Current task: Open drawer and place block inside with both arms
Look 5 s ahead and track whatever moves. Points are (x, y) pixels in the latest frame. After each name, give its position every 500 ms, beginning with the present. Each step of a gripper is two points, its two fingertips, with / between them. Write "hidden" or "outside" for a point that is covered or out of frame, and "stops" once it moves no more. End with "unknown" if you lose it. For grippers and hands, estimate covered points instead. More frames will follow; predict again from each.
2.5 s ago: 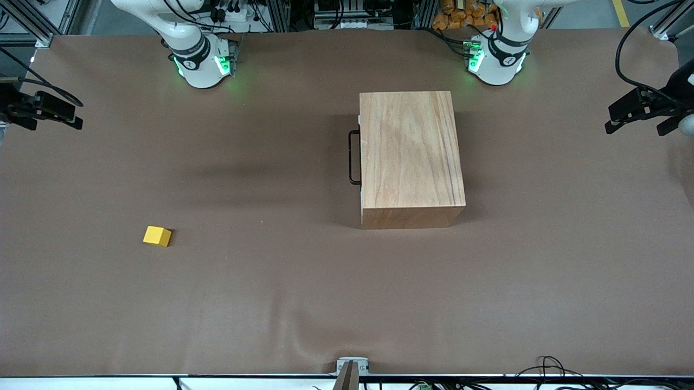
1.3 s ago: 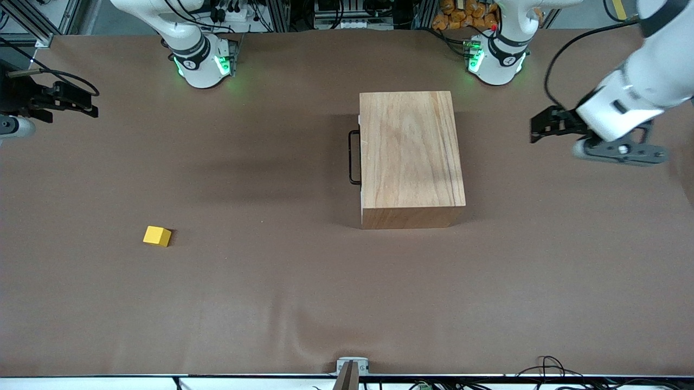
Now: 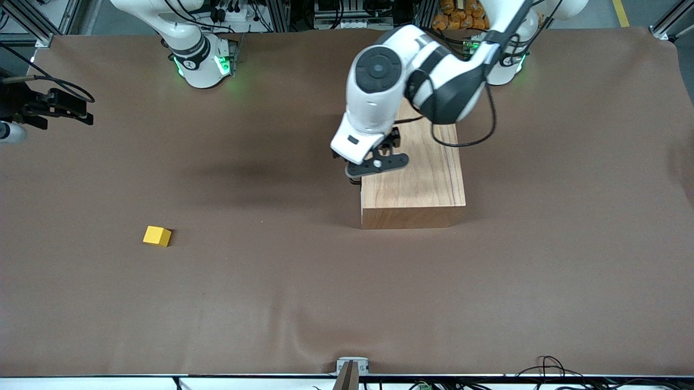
wooden drawer with black handle: (402, 158) (402, 158) (402, 158) (402, 158) (402, 158) (402, 158) (402, 158) (398, 158) (391, 158) (384, 158) (376, 158)
robot's left gripper: (346, 158)/(381, 151) (320, 157)/(352, 149) (315, 158)/(345, 150) (317, 161)/(347, 154) (320, 160)/(349, 153) (322, 160)/(351, 155) (322, 161)/(351, 157) (316, 164)/(345, 160) (308, 165)/(338, 163) (299, 166)/(329, 165) (286, 163)/(316, 165)
robot's right gripper: (49, 125)/(91, 120) (57, 129)/(98, 125) (49, 144)/(92, 140) (42, 148)/(86, 146) (43, 144)/(84, 148) (46, 153)/(84, 157) (40, 156)/(78, 161) (46, 166)/(84, 171) (55, 171)/(94, 176) (72, 185)/(110, 189) (73, 193)/(111, 197)

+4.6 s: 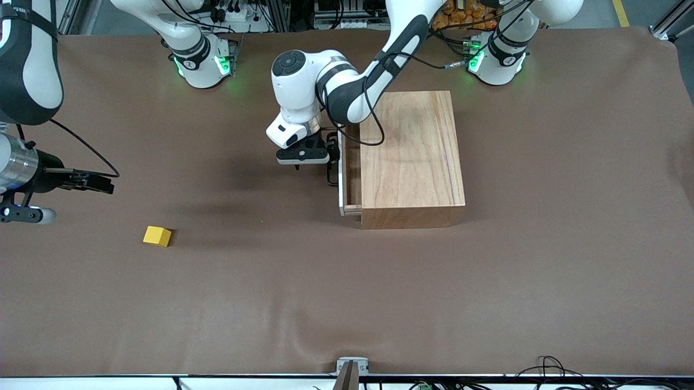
yellow block: (157, 236) (157, 236) (157, 236) (157, 236) (157, 236) (157, 236) (157, 236) (155, 236) (147, 237) (187, 217) (279, 180)
wooden drawer with black handle: (383, 158) (375, 158) (367, 158) (362, 158) stops
robot's left gripper: (297, 167)/(327, 166) (285, 163)/(316, 164) (281, 162)/(311, 165) (276, 161)/(307, 164) (265, 155)/(296, 161) (263, 150)/(294, 155) (275, 142)/(311, 144) (311, 152)/(351, 150) (375, 180)/(416, 183) (453, 181)/(495, 191) (531, 163)/(572, 178)
robot's right gripper: (73, 185)/(110, 189) (73, 195)/(111, 199) (93, 222)/(128, 226) (110, 222)/(141, 227) (119, 225)/(149, 230) (136, 221)/(163, 226) (137, 230)/(164, 236) (146, 233)/(162, 236) (136, 236)/(153, 235) (173, 214)/(190, 208) (272, 175)/(292, 169)

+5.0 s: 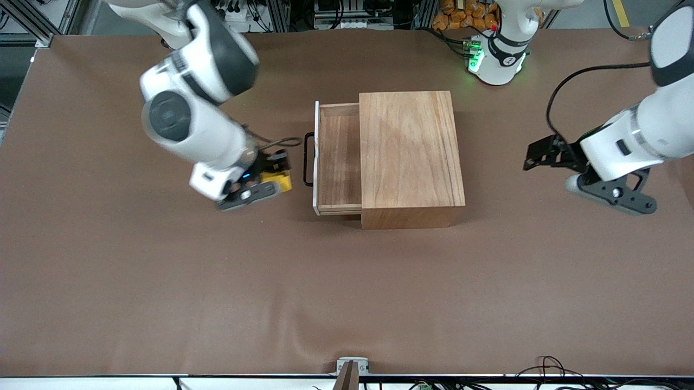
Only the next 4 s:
yellow block: (276, 181) (327, 152) (340, 158) stops
robot's left gripper: (528, 165)/(569, 180) (579, 105)/(625, 116) (594, 99)/(644, 106) (613, 129)/(663, 134) (609, 134)/(658, 139) stops
robot's right gripper: (268, 177)/(287, 171) (316, 148)/(335, 146) (330, 153)/(348, 151) (322, 152)/(354, 151) (258, 169)/(294, 170) (141, 181)/(179, 180) (53, 130)/(97, 129) (27, 122)/(72, 119) (24, 121)/(69, 119)

